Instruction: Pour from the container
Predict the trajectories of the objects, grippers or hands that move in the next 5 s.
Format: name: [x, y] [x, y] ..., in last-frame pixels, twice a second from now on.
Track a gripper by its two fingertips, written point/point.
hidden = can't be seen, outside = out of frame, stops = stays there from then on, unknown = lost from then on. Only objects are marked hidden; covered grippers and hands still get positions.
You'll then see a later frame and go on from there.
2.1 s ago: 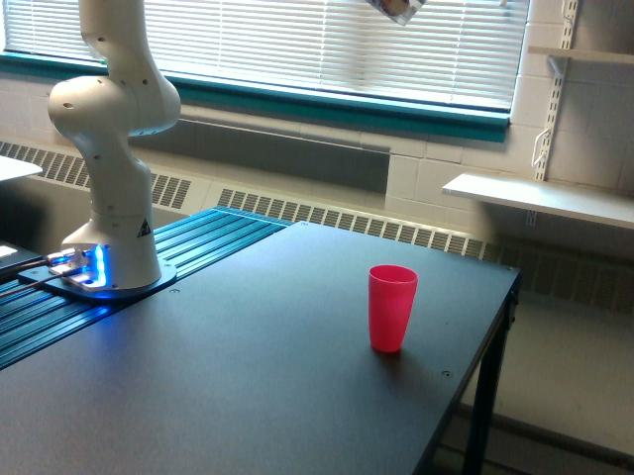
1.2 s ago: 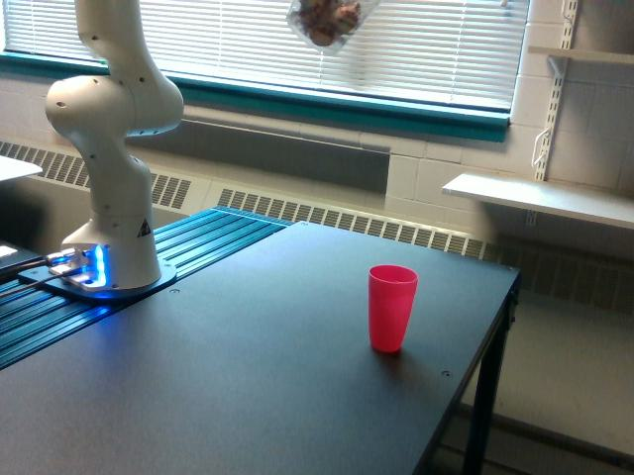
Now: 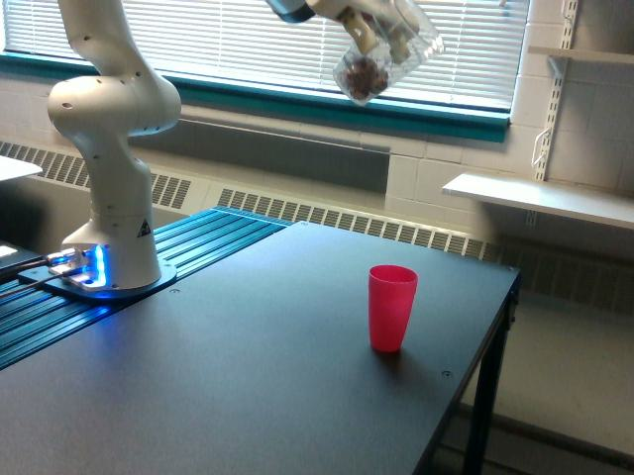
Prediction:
clear plastic container: [389, 51] [360, 101] [348, 134] [349, 166] [354, 188] [363, 204] [367, 214] [363, 217] [359, 220] [358, 218] [352, 217]
wrapped candy: [359, 87] [326, 133] [316, 163] [316, 190] [321, 210] [330, 225] [335, 236] [332, 238] [330, 240] [329, 238] [321, 237]
wrapped candy: [355, 75] [322, 123] [312, 153] [313, 180] [319, 200] [329, 215] [334, 225] [331, 229] [328, 232] [327, 230] [319, 228]
wrapped candy: [365, 67] [332, 117] [322, 148] [322, 177] [328, 196] [338, 210] [344, 221] [341, 225] [339, 230] [337, 228] [329, 225]
wrapped candy: [377, 81] [344, 129] [332, 160] [333, 189] [340, 210] [352, 224] [357, 234] [353, 238] [349, 241] [348, 239] [342, 237]
wrapped candy: [369, 80] [336, 129] [324, 159] [325, 188] [331, 208] [342, 224] [347, 235] [344, 237] [340, 240] [340, 238] [333, 237]
gripper: [386, 55]/[390, 56] [355, 113]/[359, 115] [345, 135]/[349, 136] [348, 173]/[350, 174] [352, 199]/[354, 200] [365, 212]/[368, 214] [366, 222]/[369, 223] [355, 235]/[357, 236] [354, 229]/[357, 230] [360, 225]/[364, 226] [350, 222]/[353, 223]

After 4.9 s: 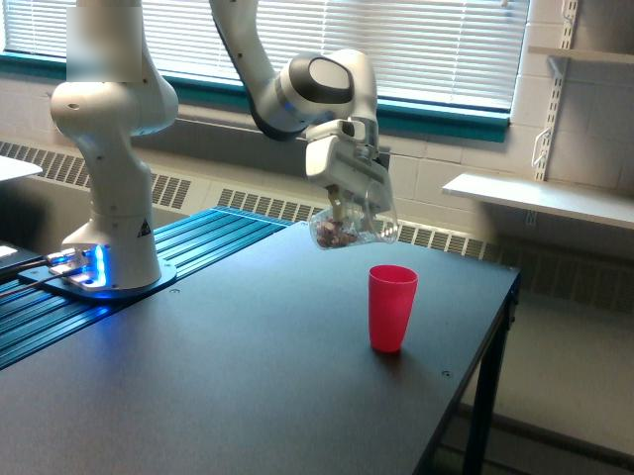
clear plastic container: [356, 218] [342, 215] [335, 221] [339, 222] [352, 220] [338, 243] [364, 231] [363, 230] [358, 232] [352, 235] [345, 237]
wrapped candy: [325, 237] [311, 235] [302, 240] [307, 240] [324, 236] [315, 258] [341, 245] [339, 248] [334, 251] [326, 252] [319, 253]
wrapped candy: [323, 229] [309, 226] [301, 229] [307, 229] [325, 227] [314, 247] [345, 240] [348, 244] [344, 247] [338, 249] [331, 250]
wrapped candy: [333, 227] [319, 221] [312, 226] [317, 229] [335, 230] [325, 256] [357, 247] [359, 250] [355, 253] [348, 255] [341, 257]
wrapped candy: [346, 237] [333, 235] [328, 241] [337, 243] [357, 243] [348, 265] [399, 275] hidden hidden hidden hidden
wrapped candy: [337, 237] [324, 235] [318, 241] [324, 242] [341, 239] [336, 263] [382, 252] hidden hidden hidden hidden
gripper: [353, 224]/[356, 225] [341, 220]/[343, 222] [335, 228]/[337, 230] [343, 221]/[343, 225] [355, 223]/[354, 226] [338, 247]/[336, 250] [365, 233]/[363, 236] [364, 233]/[362, 236] [359, 235]/[357, 238] [355, 236]/[353, 239] [346, 240]/[344, 242]

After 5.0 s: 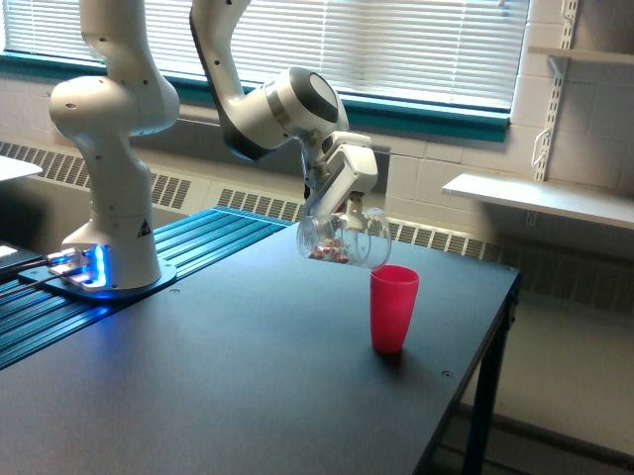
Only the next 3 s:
clear plastic container: [345, 237] [353, 225] [354, 218] [348, 216] [353, 215] [364, 210] [394, 189]
wrapped candy: [318, 253] [324, 240] [328, 233] [336, 233] [309, 291] [288, 338] [288, 338]
wrapped candy: [331, 250] [338, 237] [341, 231] [352, 233] [315, 304] [285, 361] [285, 361]
wrapped candy: [341, 257] [348, 243] [352, 237] [365, 240] [352, 333] [342, 407] [341, 408]
gripper: [346, 239]/[344, 242] [353, 227]/[351, 229] [355, 219]/[353, 221] [349, 216]/[346, 219] [348, 215]/[345, 217] [365, 212]/[362, 215] [394, 192]/[391, 195]

